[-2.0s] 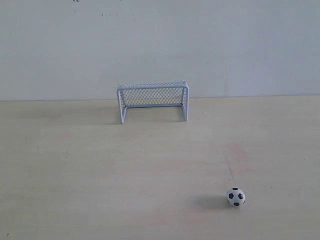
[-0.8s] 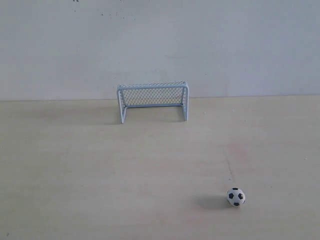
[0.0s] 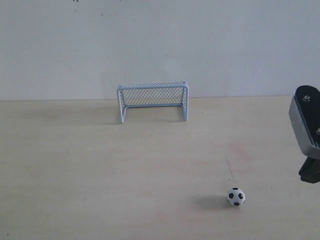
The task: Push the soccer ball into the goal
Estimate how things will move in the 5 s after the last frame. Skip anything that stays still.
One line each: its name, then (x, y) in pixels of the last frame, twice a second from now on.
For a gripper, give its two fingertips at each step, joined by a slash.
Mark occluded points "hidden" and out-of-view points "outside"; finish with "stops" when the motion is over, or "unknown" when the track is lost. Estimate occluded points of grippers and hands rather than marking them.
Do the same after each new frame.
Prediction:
black and white soccer ball: (236, 197) (236, 197) (236, 197) (219, 180) (202, 162) (185, 145) (145, 122) (135, 112) (143, 110) (148, 109) (151, 109)
robot's right gripper: (309, 182)/(309, 182) (300, 222)/(300, 222) (286, 225)/(286, 225) (256, 223)/(256, 223) (257, 228)/(257, 228) (202, 121)/(202, 121) (217, 137)/(217, 137) (232, 221)/(232, 221) outside outside outside

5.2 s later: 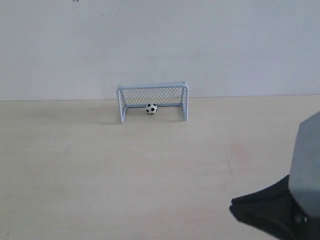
black and white soccer ball: (151, 109) (153, 108) (152, 108) (151, 108) (149, 108) (146, 109) (143, 111) (141, 112) stops
robot's right gripper: (230, 227)/(230, 226) outside outside outside outside outside stops

